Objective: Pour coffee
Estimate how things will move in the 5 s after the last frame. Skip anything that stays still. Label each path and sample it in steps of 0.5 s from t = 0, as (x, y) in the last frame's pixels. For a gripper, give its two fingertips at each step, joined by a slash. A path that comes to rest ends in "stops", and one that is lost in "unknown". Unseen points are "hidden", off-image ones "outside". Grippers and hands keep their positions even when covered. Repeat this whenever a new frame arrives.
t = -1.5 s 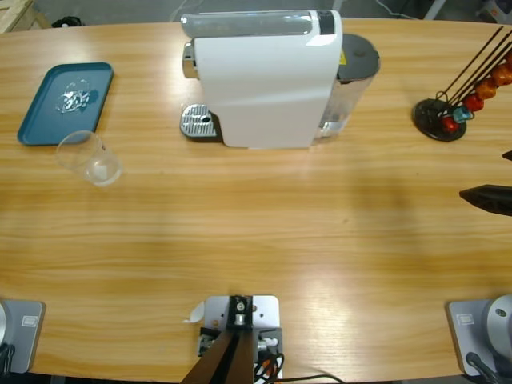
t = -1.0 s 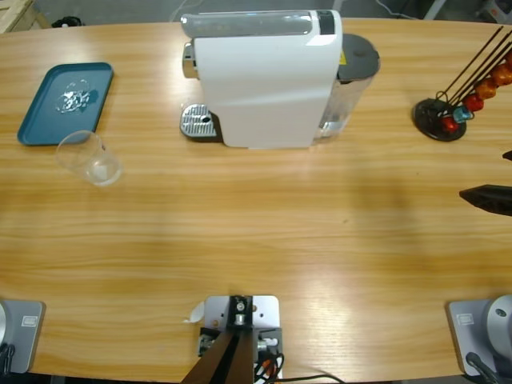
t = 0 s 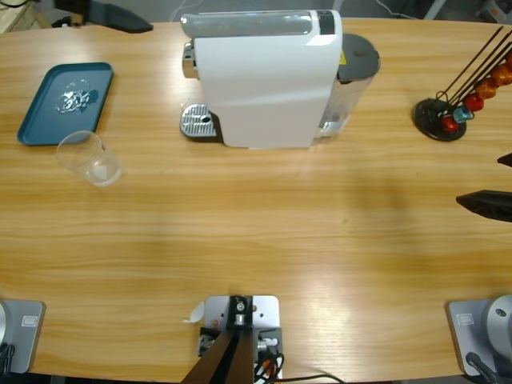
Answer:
robot's left gripper: (137, 14)/outside (153, 7)/outside (163, 19)/outside (170, 21)/(175, 11) (174, 14)/(174, 14) (167, 18)/(167, 18) (166, 17)/(166, 17) outside (152, 26)/outside (169, 17)/(172, 12) (172, 12)/(172, 12)

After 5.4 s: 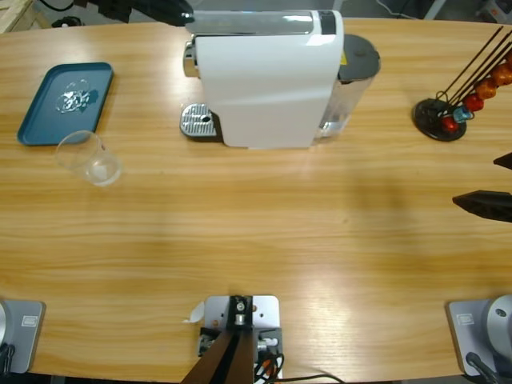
silver coffee machine lid: (249, 22) (302, 6) stops
orange coffee capsule: (502, 74) (502, 74) (502, 74) (502, 74) (502, 74) (502, 74) (502, 74) (502, 74) (502, 74) (503, 82) (505, 125)
robot's left gripper: outside outside outside (72, 16)/(102, 58) (100, 30)/(133, 72) (100, 30)/(134, 73) (105, 34)/(138, 76) (105, 34)/(139, 76) (105, 35)/(139, 76) (108, 37)/(141, 80) (109, 40)/(142, 83)
robot's right gripper: (482, 195)/outside (478, 198)/outside outside outside outside outside outside outside outside outside outside

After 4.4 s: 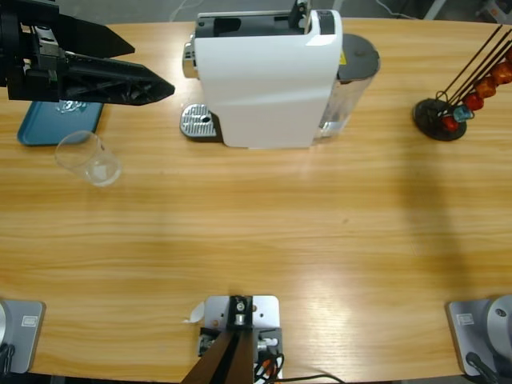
orange coffee capsule: (510, 56) hidden hidden hidden (408, 4) (280, 4) (195, 4) (198, 2) (208, 7) (210, 8) (213, 10)
orange coffee capsule: (502, 73) (504, 116) (506, 160) (508, 203) stops
robot's left gripper: (107, 36)/(140, 79) (109, 40)/(142, 83) (109, 42)/(142, 85) (110, 49)/(143, 94) (110, 61)/(142, 107) (12, 71)/(27, 138) (5, 78)/(18, 149) (8, 84)/(22, 154) (12, 90)/(28, 160) stops
robot's right gripper: outside outside outside outside outside outside outside outside outside (234, 4)/outside (236, 6)/(239, 1)

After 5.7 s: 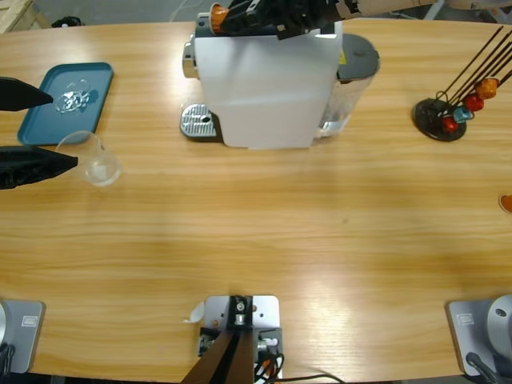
silver coffee machine lid: hidden hidden hidden hidden (298, 6) (290, 5) (274, 4) hidden hidden (245, 16) (246, 23)
robot's left gripper: (12, 90)/(28, 159) (14, 91)/(30, 160) (6, 83)/(31, 145) outside/(8, 141) outside/(9, 141) outside/(9, 158) outside/(8, 173) outside outside outside outside
robot's right gripper: (228, 38)/outside (232, 14)/outside (356, 38)/(356, 38) outside outside outside outside outside outside (207, 7)/(207, 7) (216, 29)/(216, 29)

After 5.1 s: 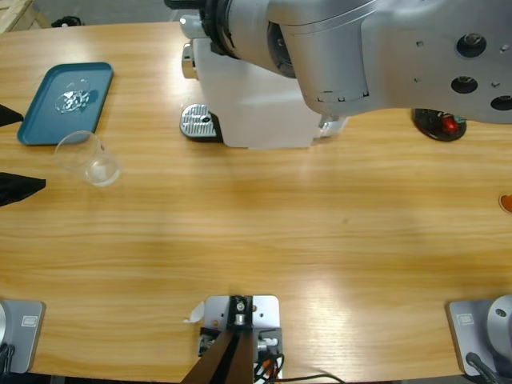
clear plastic cup: (89, 158) (89, 158) (89, 158) (90, 158) (90, 158) (91, 157) (123, 126) (169, 89) (188, 104) stops
robot's left gripper: outside outside (4, 126)/(41, 168) (24, 135)/(71, 159) (59, 142)/(92, 158) (68, 144)/(87, 153) (99, 90)/(114, 105) (152, 65)/(164, 79) (179, 77)/(190, 93) (179, 72)/(198, 99) (177, 70)/(200, 103)
robot's right gripper: (216, 28)/(216, 28) (181, 21)/(244, 0) outside (335, 9)/outside (334, 18)/outside (337, 31)/outside (370, 48)/(429, 11) (426, 65)/(478, 20) (428, 60)/(480, 15) stops

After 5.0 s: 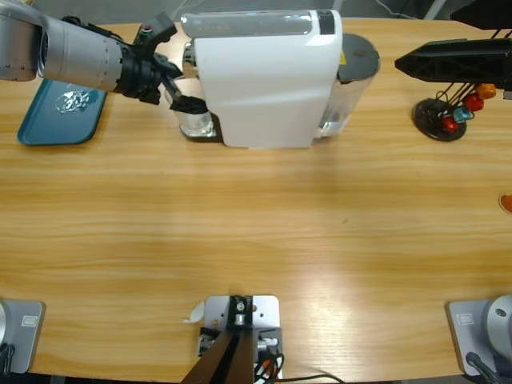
robot's left gripper: (177, 70)/(200, 103) (147, 65)/(173, 104) (63, 114)/(93, 151) (54, 125)/(87, 159) (55, 125)/(88, 160) (56, 127)/(89, 161) (57, 132)/(90, 166) (59, 134)/(92, 169) (60, 135)/(92, 169) (60, 137)/(92, 171) (64, 139)/(95, 174)
robot's right gripper: (428, 57)/(481, 13) (437, 44)/(479, 10) outside outside outside outside outside outside outside (339, 1)/(339, 1) outside

